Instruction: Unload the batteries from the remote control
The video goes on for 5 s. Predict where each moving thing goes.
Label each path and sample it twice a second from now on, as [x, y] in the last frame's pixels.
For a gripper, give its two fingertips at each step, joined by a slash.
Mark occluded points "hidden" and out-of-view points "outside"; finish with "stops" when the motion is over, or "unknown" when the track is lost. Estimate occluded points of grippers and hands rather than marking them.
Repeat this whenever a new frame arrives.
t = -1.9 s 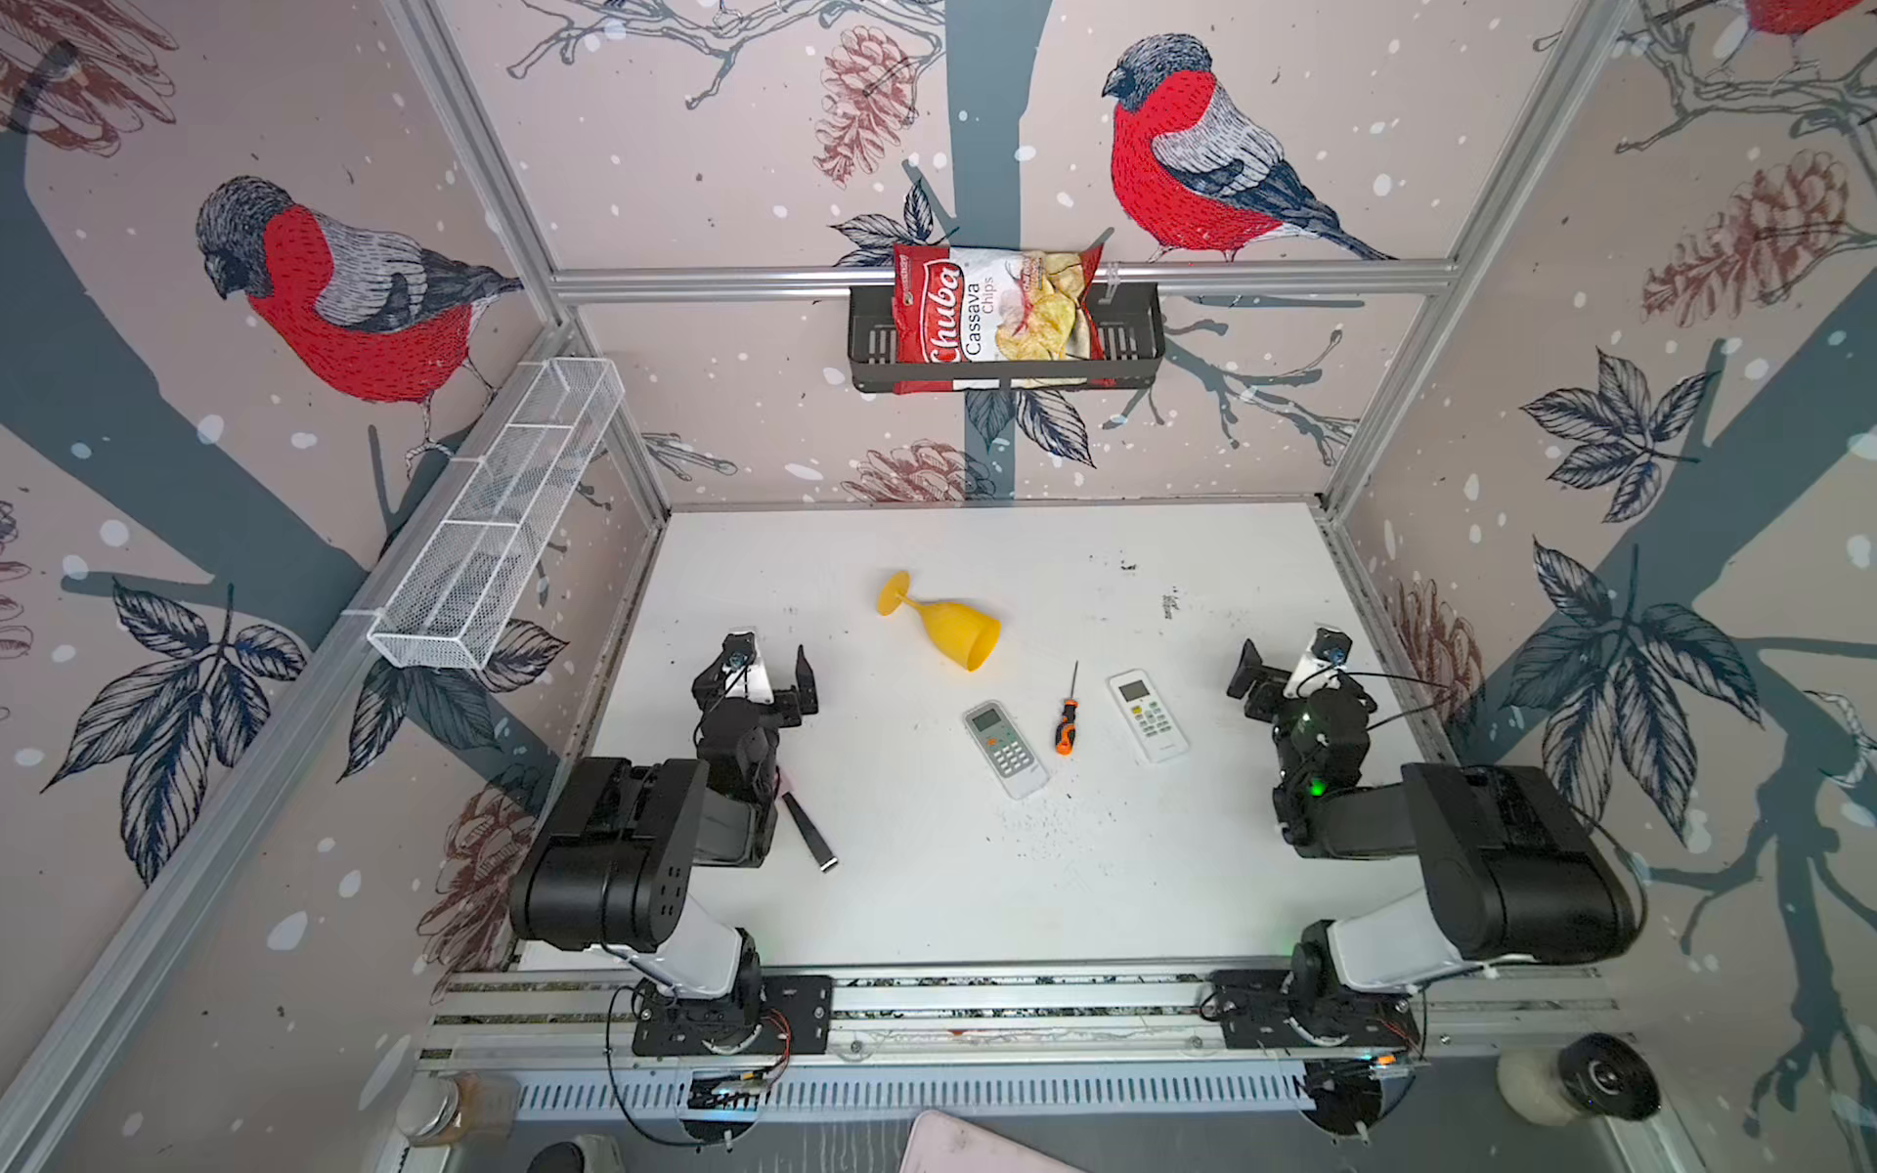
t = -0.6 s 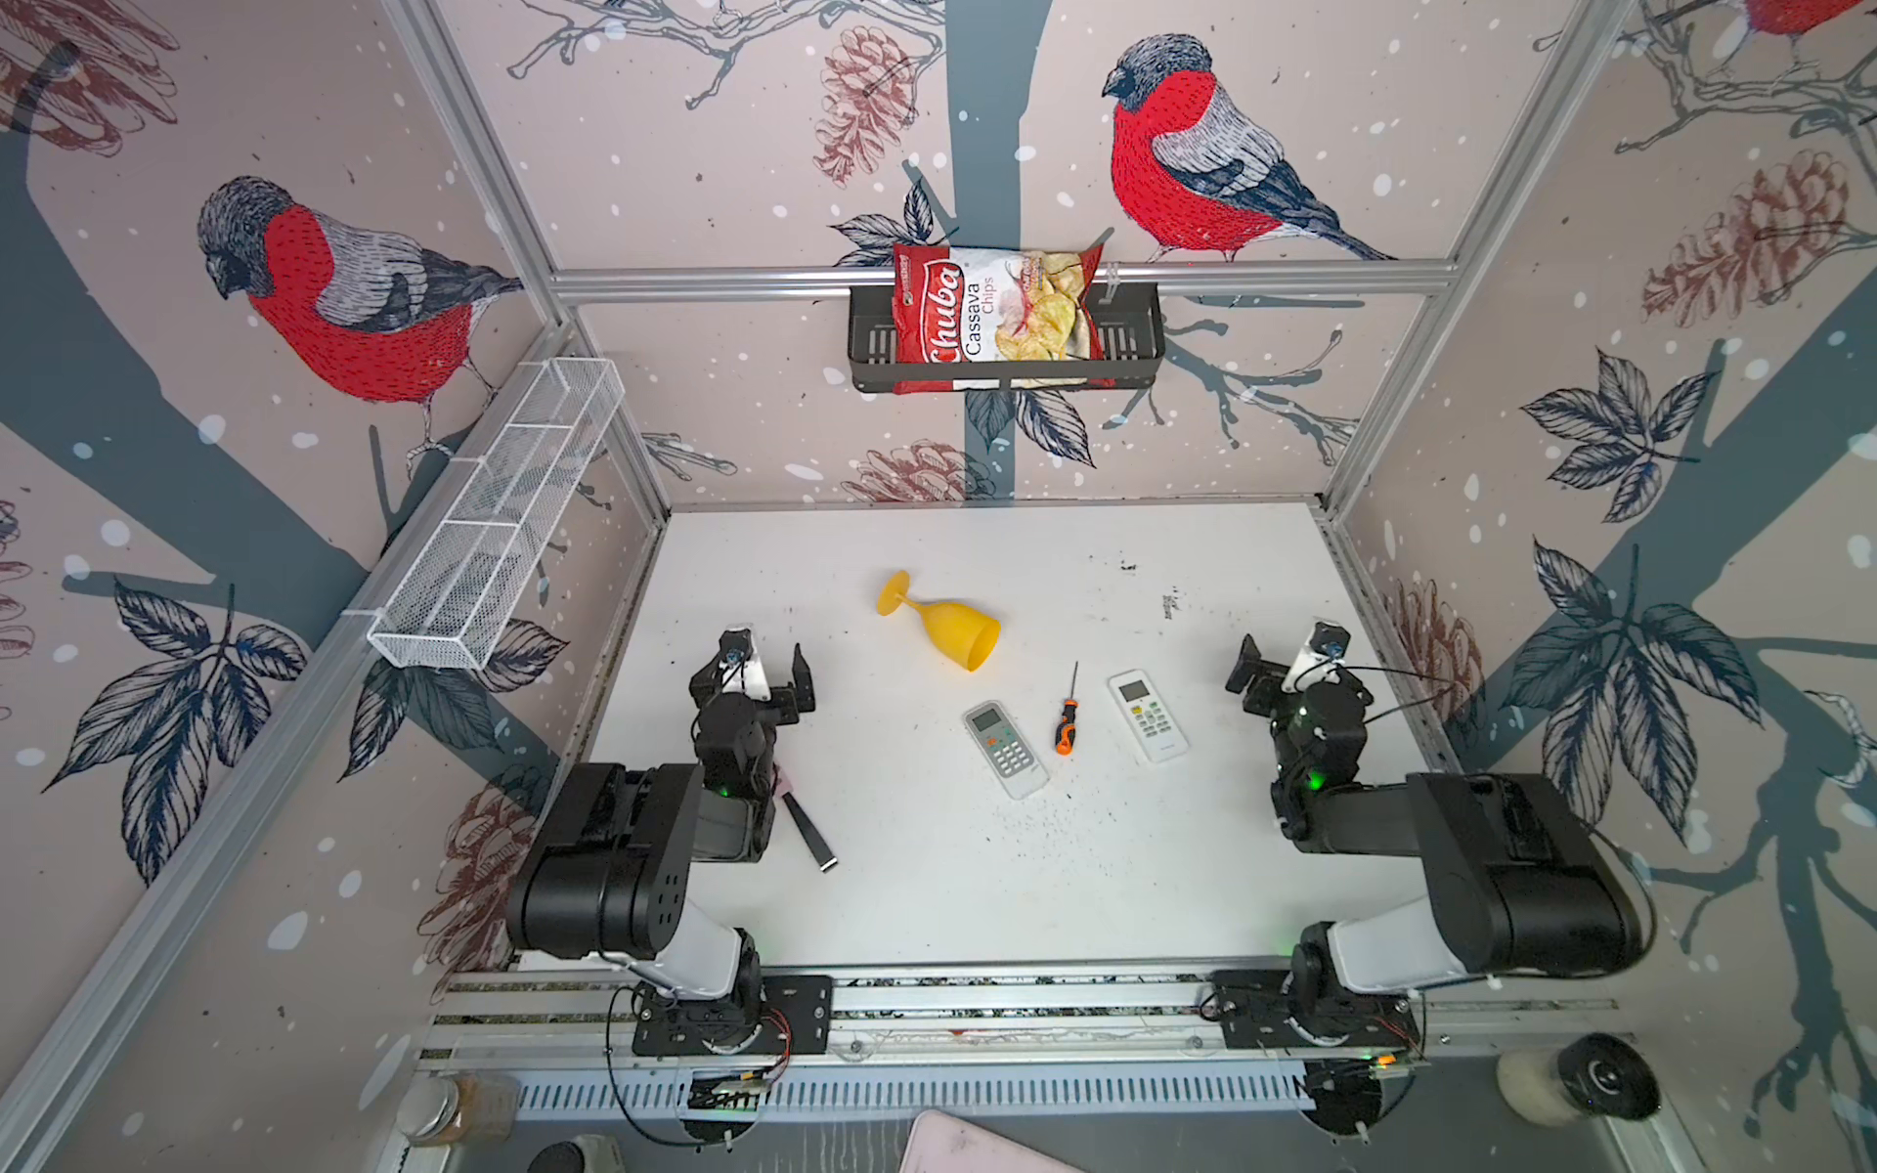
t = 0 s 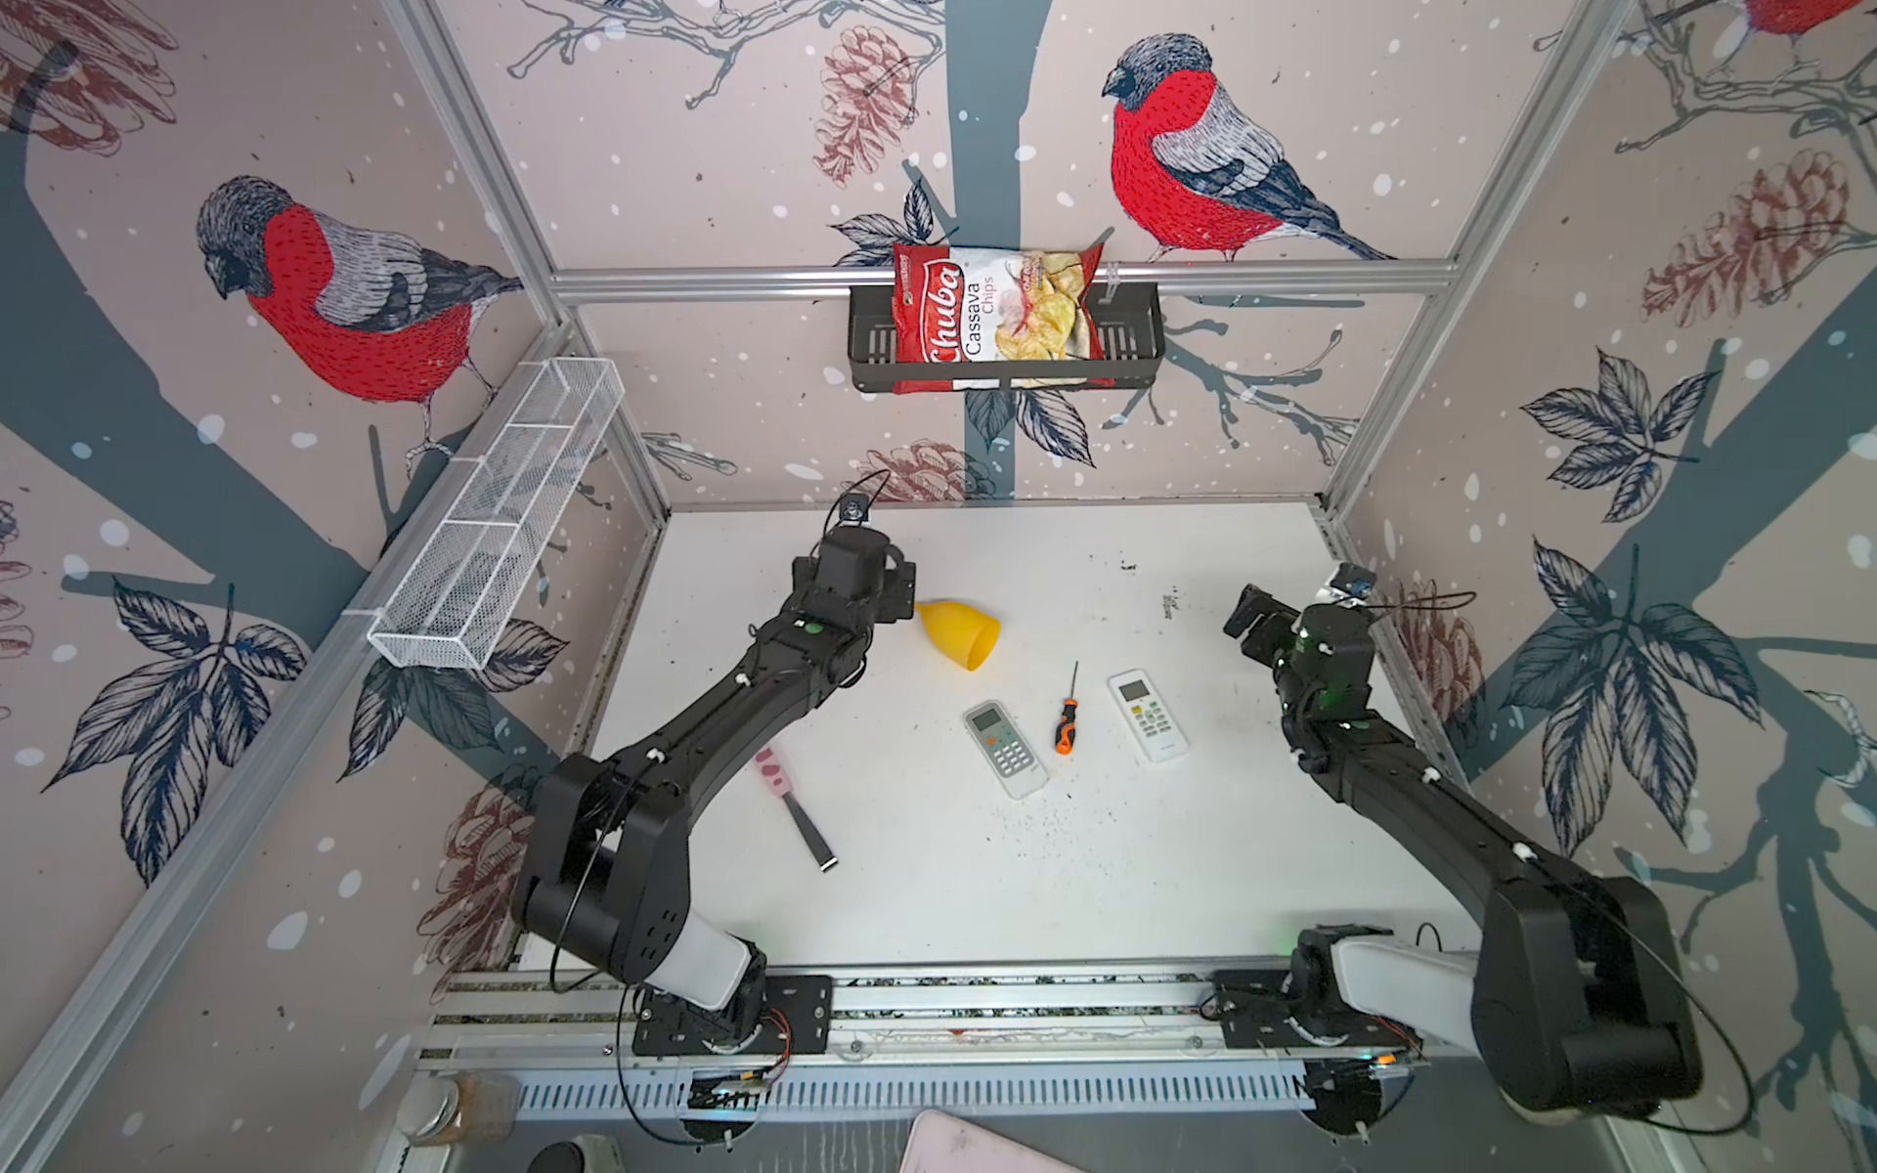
grey-white remote control: [1006, 748] [1006, 748] [1006, 748] [1006, 748] [1009, 749] [1013, 751] [1017, 753] [1016, 754] [1012, 745] [1007, 691] [1024, 643]
robot's left gripper: [822, 565]/[895, 568] [915, 672]/[982, 674] [943, 705]/[1010, 693] [965, 710]/[1023, 696] [962, 726]/[1020, 713] [987, 717]/[1024, 709] [988, 719]/[1037, 715] [992, 717]/[1032, 715] [999, 713]/[1038, 712] [980, 634]/[1019, 629] [1015, 567]/[1039, 567]
robot's right gripper: [1248, 590]/[1315, 623] [1195, 595]/[1257, 624] [1188, 595]/[1249, 623] [1187, 598]/[1248, 627] [1185, 599]/[1246, 627] [1185, 599]/[1246, 627] [1186, 597]/[1246, 625] [1187, 597]/[1247, 625] [1189, 597]/[1249, 625] [1185, 604]/[1236, 624] [1107, 605]/[1133, 592]

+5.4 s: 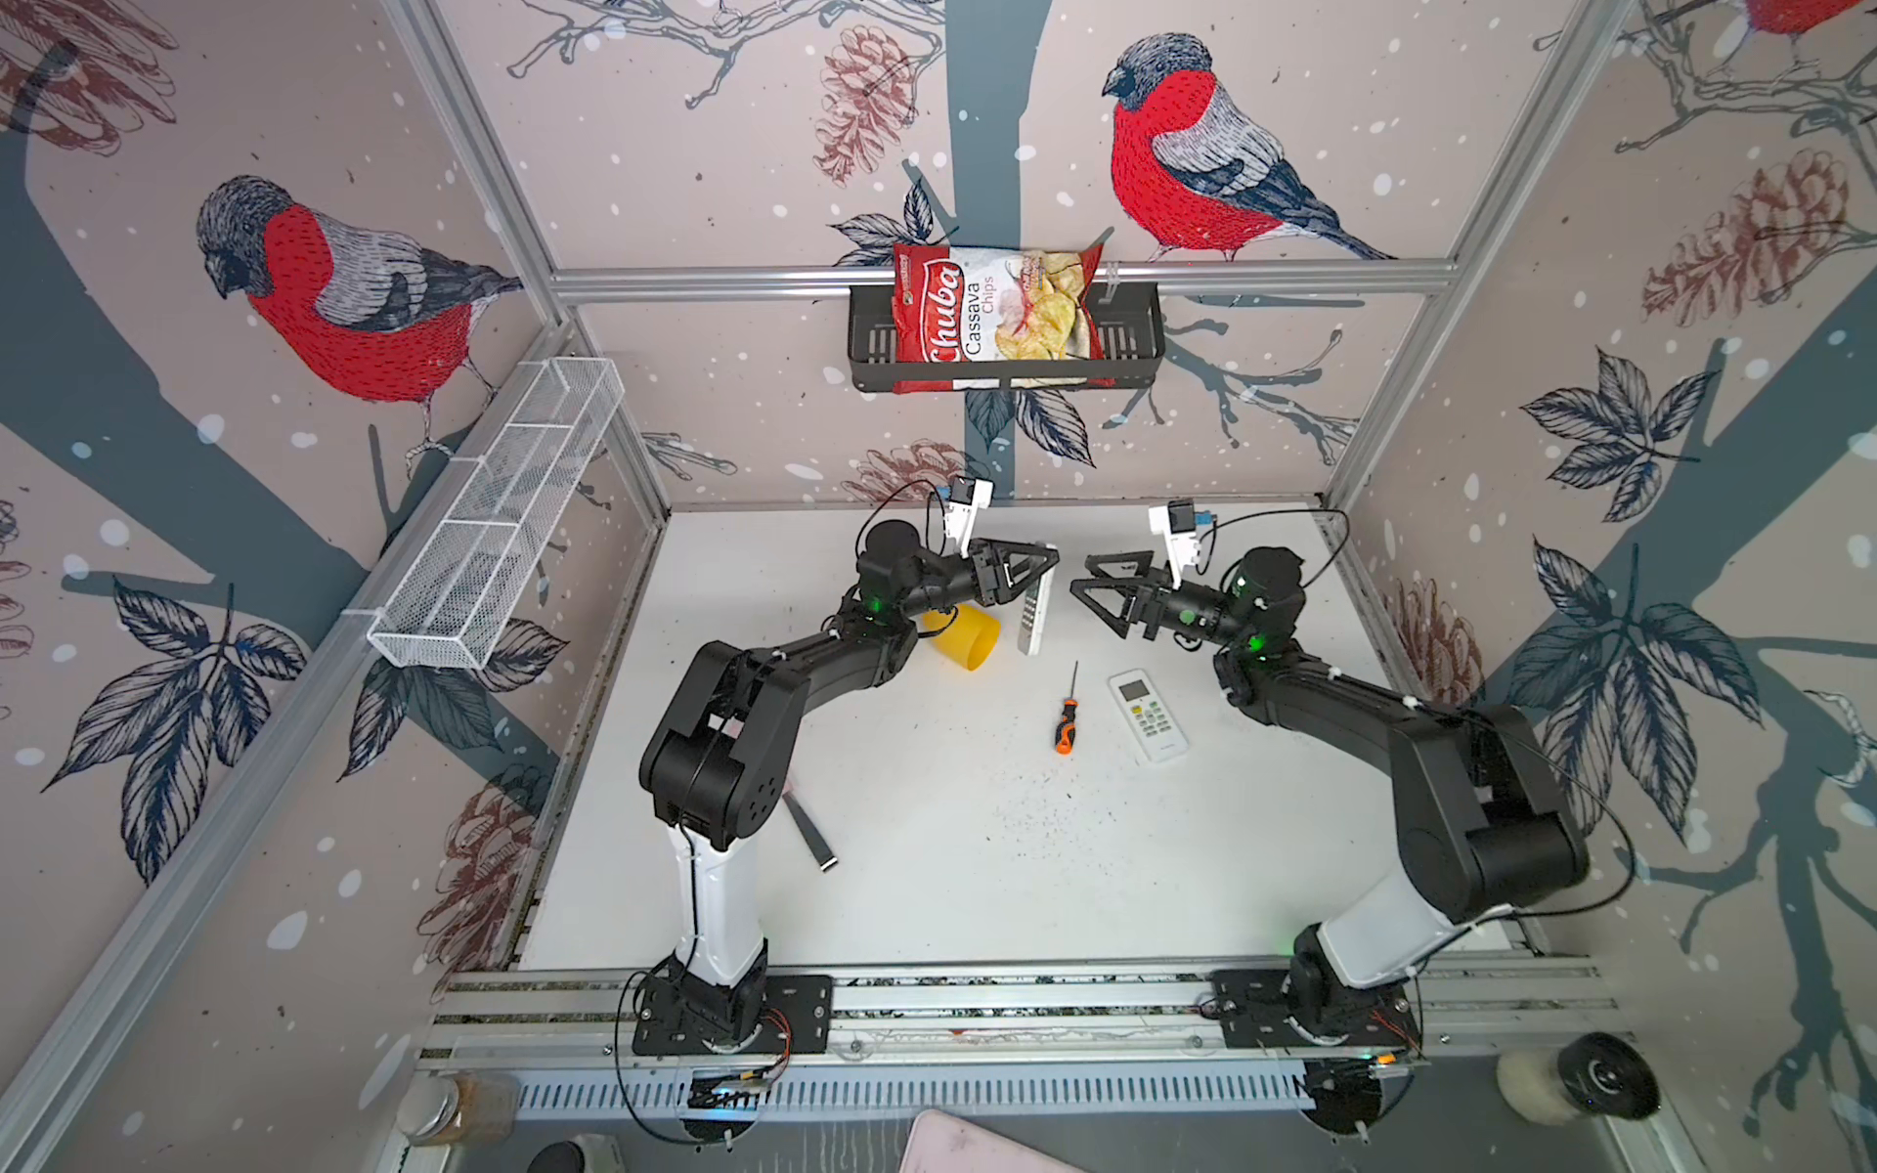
grey-white remote control: [1035, 607] [1035, 607] [1035, 607] [1035, 609] [1035, 611] [1023, 625] [962, 686] [954, 710] [947, 731] stops
robot's left gripper: [1043, 551]/[1056, 555] [1044, 540]/[1052, 546] [1046, 543]/[1052, 550] [1047, 543]/[1053, 552] [1038, 537]/[1053, 552] [927, 555]/[973, 559] [818, 609]/[875, 584] [787, 640]/[838, 605] [786, 646]/[835, 611] [795, 647]/[843, 614] [822, 631]/[873, 605]
robot's right gripper: [1073, 587]/[1086, 564] [1037, 600]/[1044, 575] [1027, 595]/[1028, 572] [1027, 589]/[1026, 576] [1030, 591]/[1031, 577] [1008, 622]/[1024, 604] [942, 698]/[965, 670] [928, 733]/[948, 702] [926, 751]/[949, 713] [956, 763]/[981, 721] [986, 743]/[1015, 703]

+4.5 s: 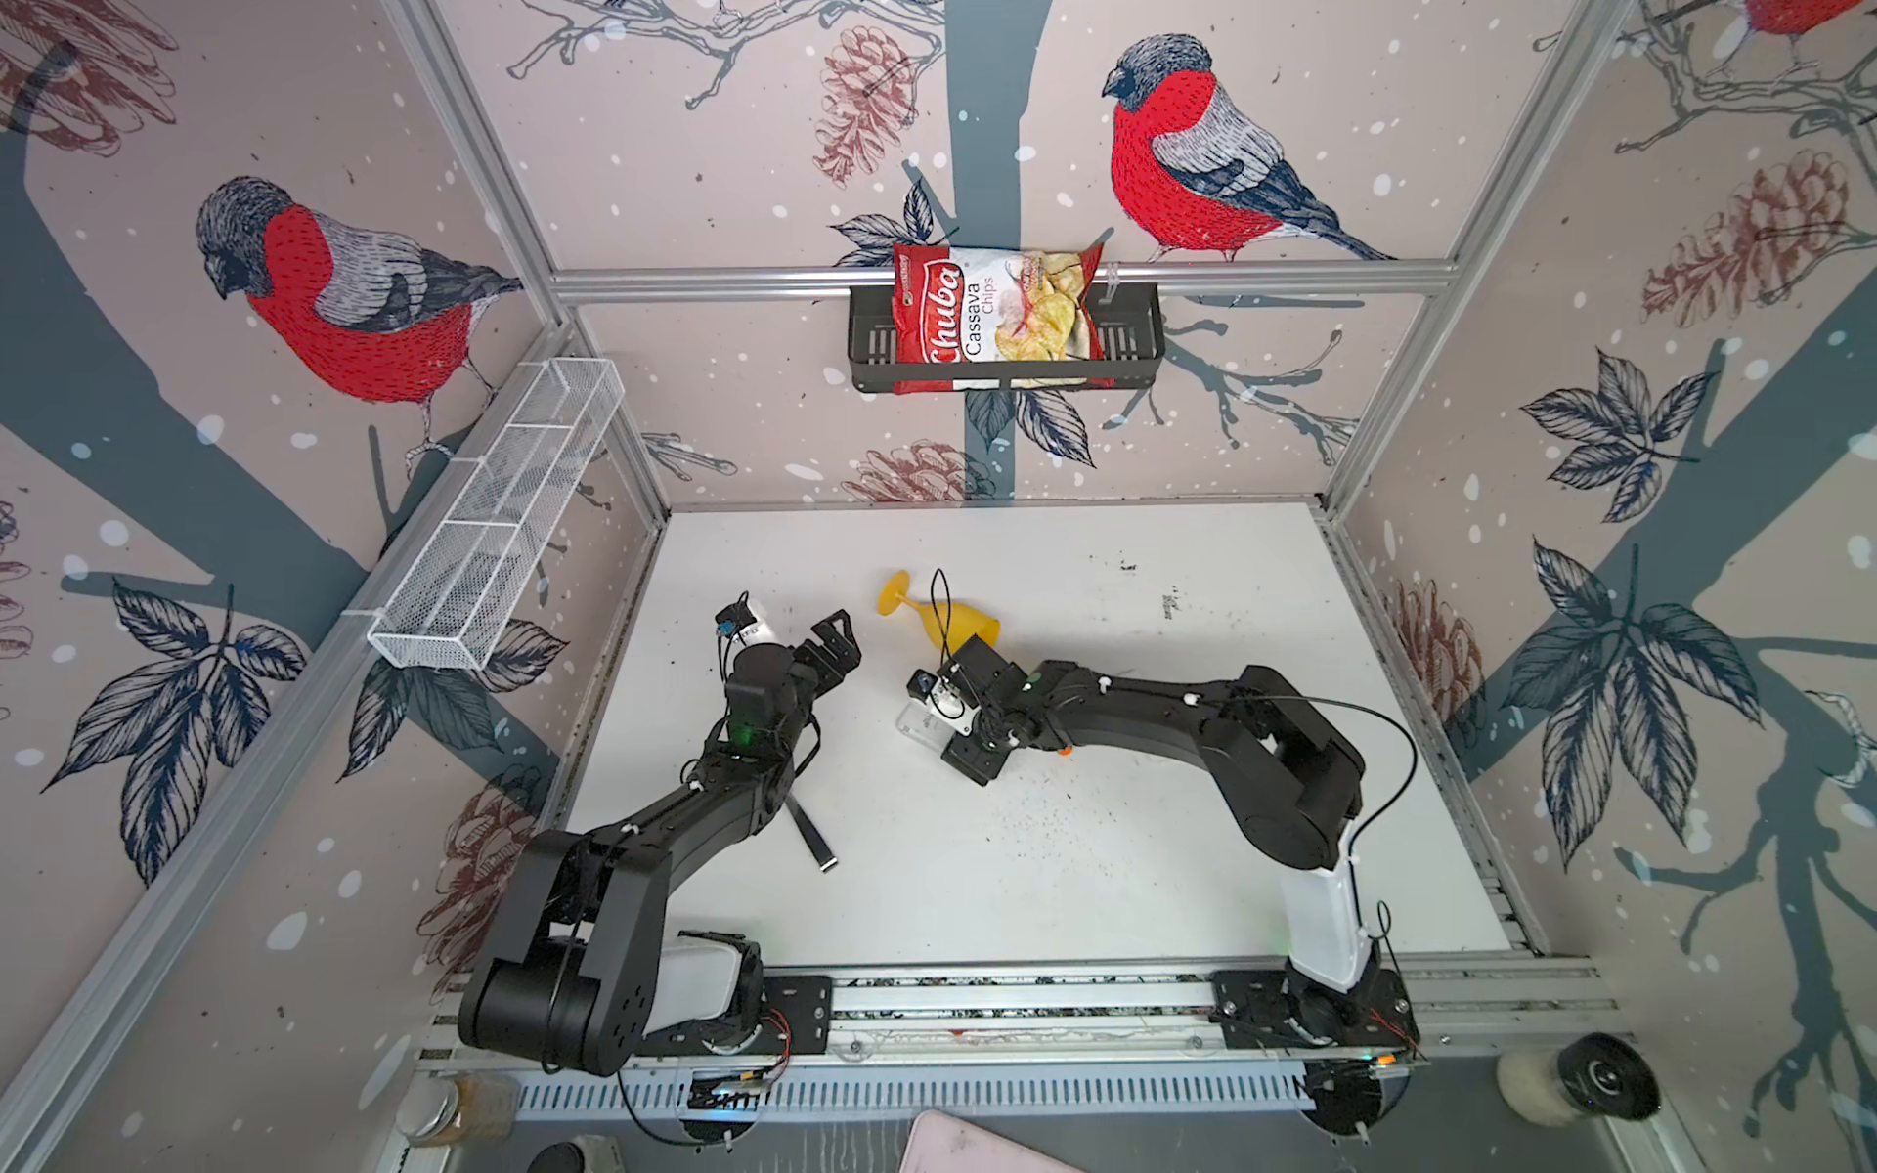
robot's left gripper: [795, 647]/[843, 614] [821, 631]/[873, 605] [861, 606]/[924, 596] [901, 626]/[963, 652] [907, 682]/[944, 740] [920, 684]/[943, 740] [915, 697]/[936, 755] [916, 705]/[935, 761] [931, 713]/[943, 751] stops
robot's right gripper: [956, 763]/[981, 721] [986, 743]/[1015, 703] [1006, 683]/[1046, 653] [1056, 663]/[1093, 646] [1070, 647]/[1104, 639] [1088, 637]/[1121, 634] [1090, 636]/[1122, 633] [1092, 635]/[1124, 632] [1091, 636]/[1124, 633] [1082, 637]/[1114, 642] [1019, 679]/[1040, 678]

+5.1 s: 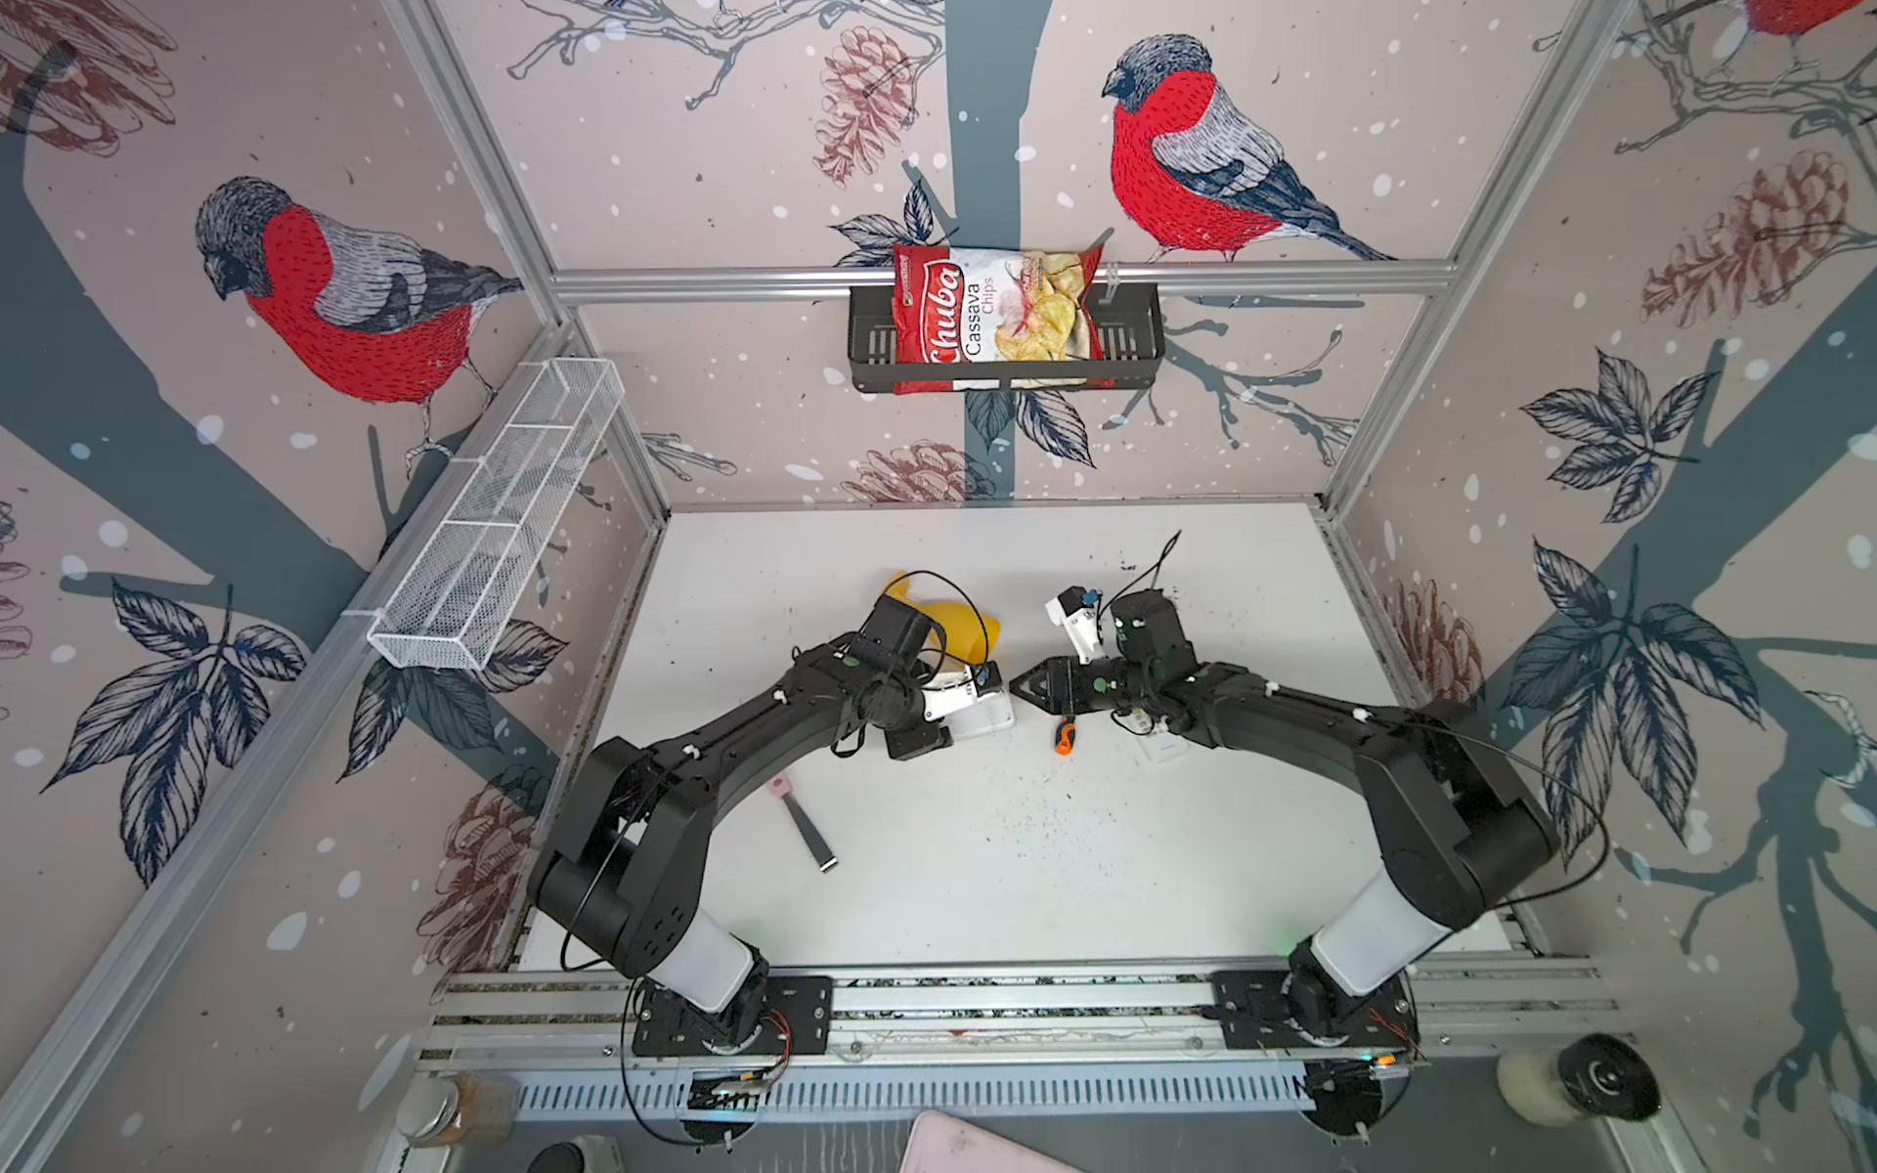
white battery cover: [997, 710] [997, 710] [997, 707] [997, 707] [997, 707] [997, 707] [1001, 707] [1009, 708] [1021, 712] [1034, 714] [1038, 713]

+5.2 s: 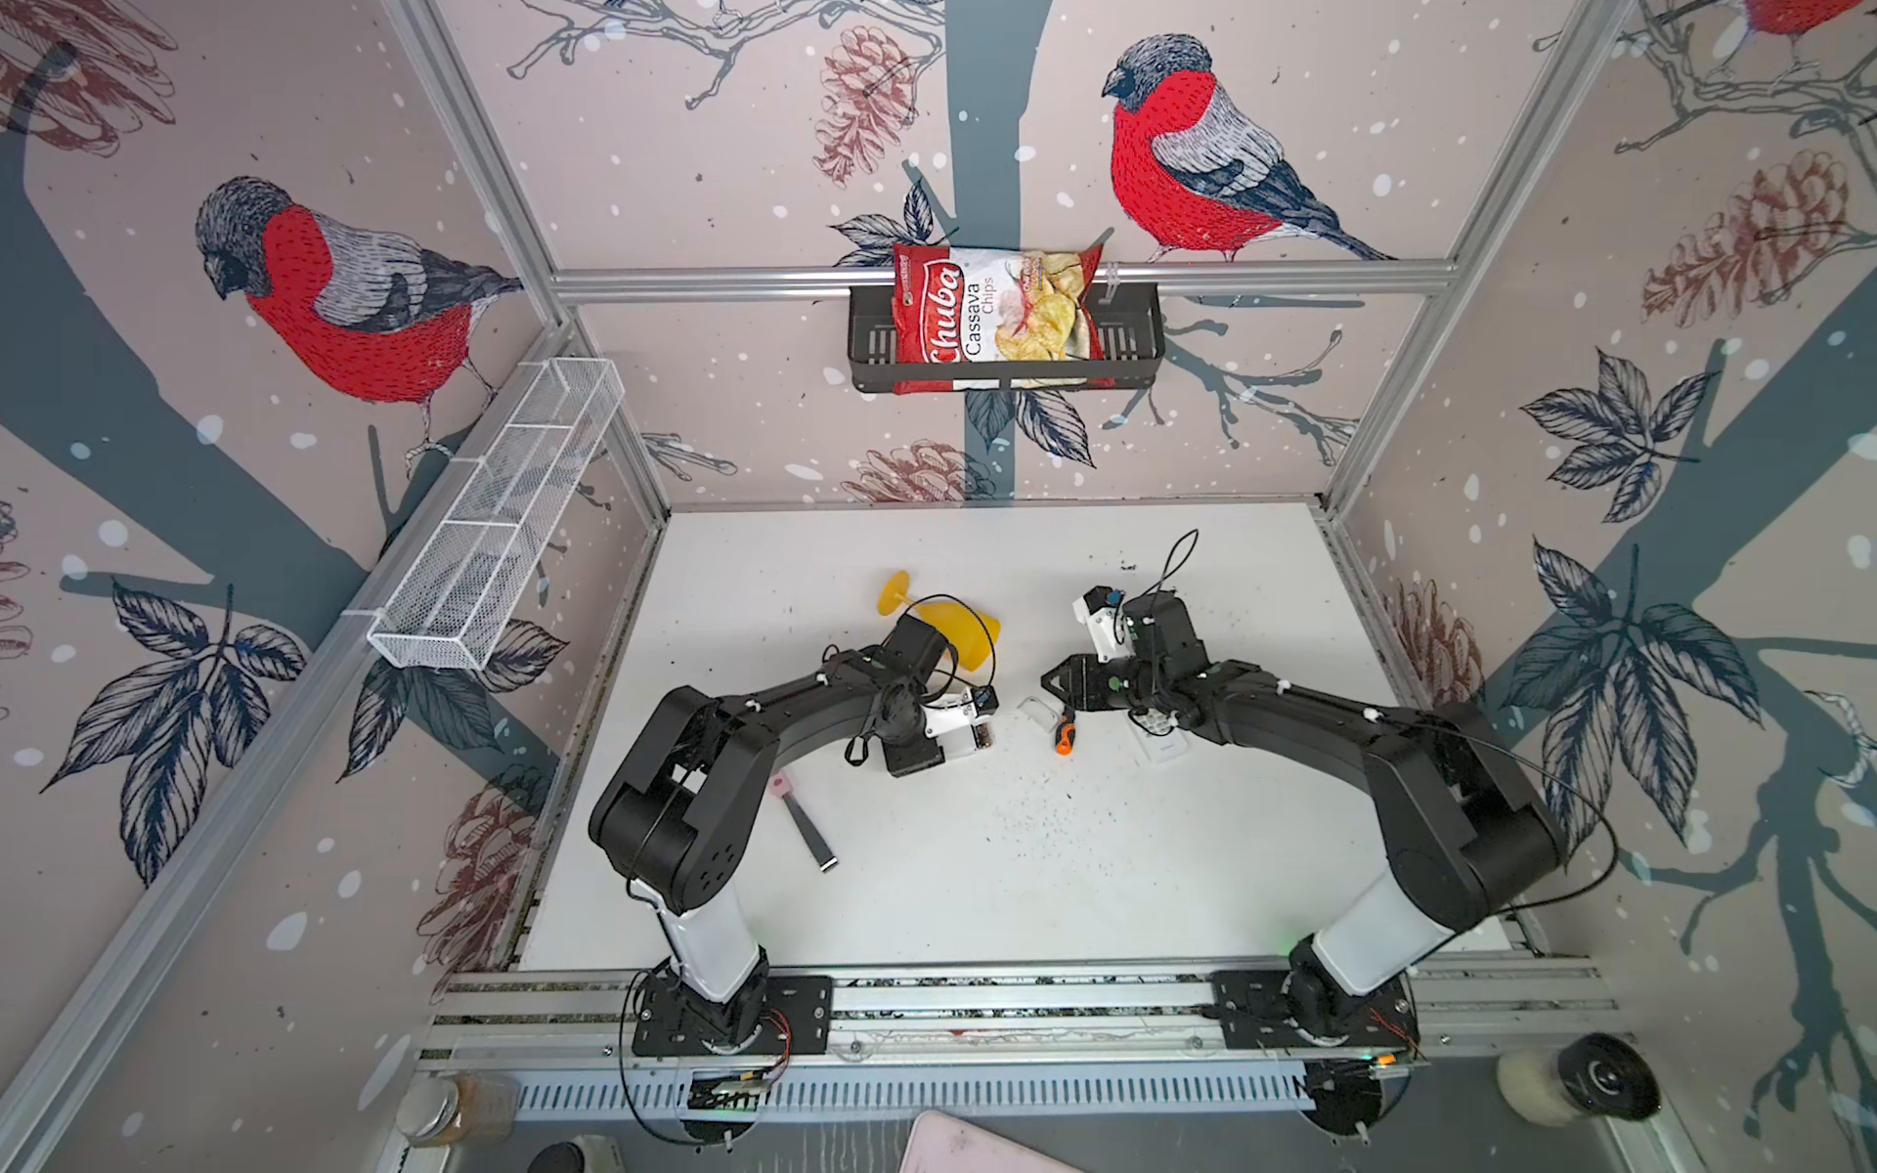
orange-handled screwdriver: [1067, 713] [1067, 713] [1067, 713] [1067, 713] [1063, 708] [1045, 685] [1017, 647] [1005, 635] [991, 637] [972, 642] [969, 641]
robot's left gripper: [921, 724]/[931, 764] [903, 707]/[917, 762] [881, 630]/[922, 691] [873, 600]/[944, 625] [860, 626]/[929, 628] [867, 615]/[934, 613] [882, 602]/[934, 597] [910, 595]/[951, 590] [930, 596]/[965, 592] [958, 593]/[969, 592] [962, 592]/[963, 592]
robot's right gripper: [1042, 681]/[1059, 681] [1039, 678]/[1067, 678] [1056, 683]/[1084, 681] [1059, 725]/[1092, 720] [1060, 735]/[1078, 732] [1059, 721]/[1076, 717] [1021, 682]/[1034, 675] [1014, 660]/[1029, 651] [994, 661]/[1008, 651] [971, 676]/[984, 664] [976, 672]/[1005, 648]

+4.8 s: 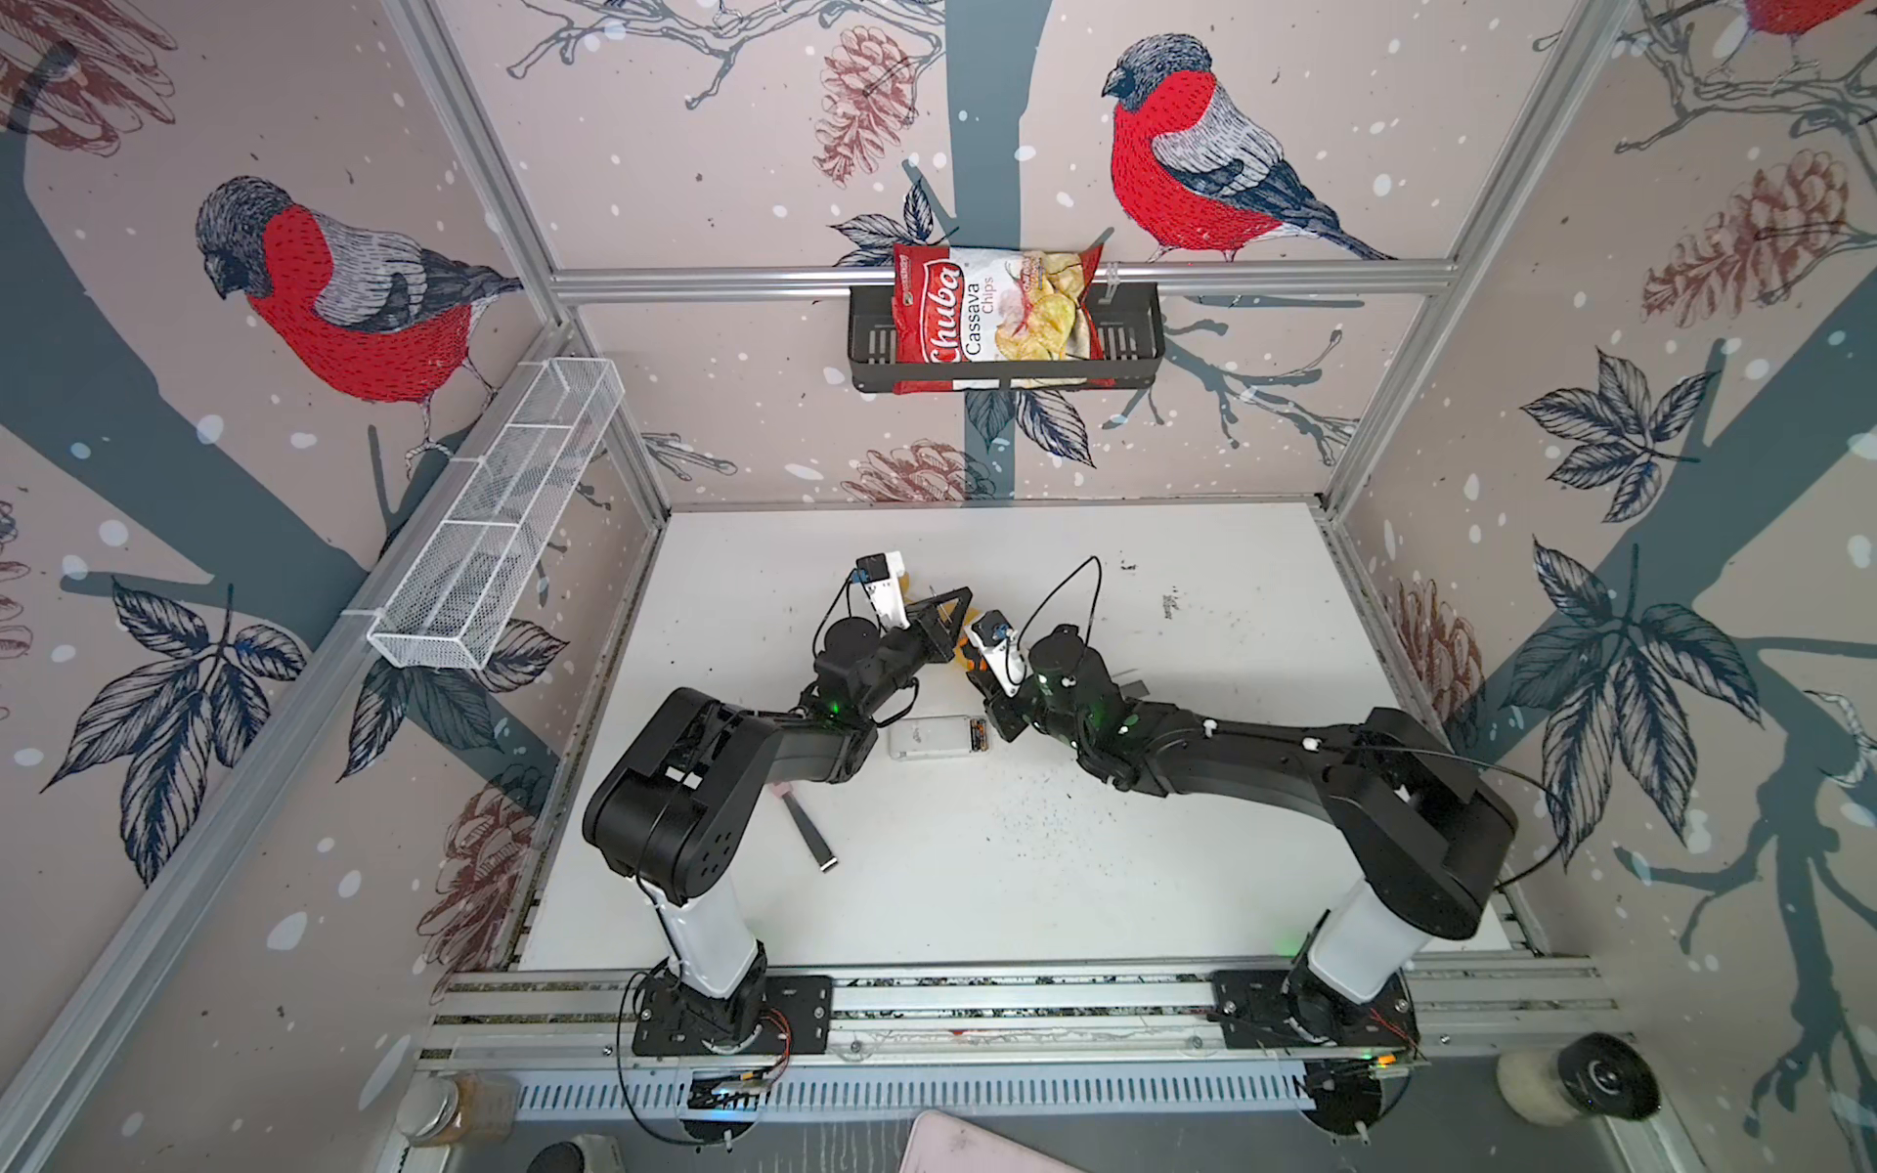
orange-handled screwdriver: [968, 642] [971, 639] [993, 639] [994, 633] [997, 636] [1000, 636] [998, 641] [999, 645] [1002, 645] [1012, 656] [1024, 670]
robot's left gripper: [966, 592]/[968, 591] [958, 581]/[959, 581] [967, 575]/[968, 575] [967, 577]/[967, 576] [968, 580]/[968, 579] [969, 580]/[970, 579] [964, 580]/[965, 580] [969, 584]/[970, 584] [975, 583]/[976, 583] [976, 591]/[977, 590] [928, 598]/[963, 603]
robot's right gripper: [972, 673]/[985, 661] [1012, 644]/[1047, 626] [997, 641]/[1008, 627] [994, 631]/[995, 624] [986, 631]/[986, 627] [987, 633]/[986, 629] [991, 640]/[989, 636] [990, 646]/[988, 644] [990, 645]/[988, 644] [995, 650]/[993, 648] [1013, 637]/[1017, 635]

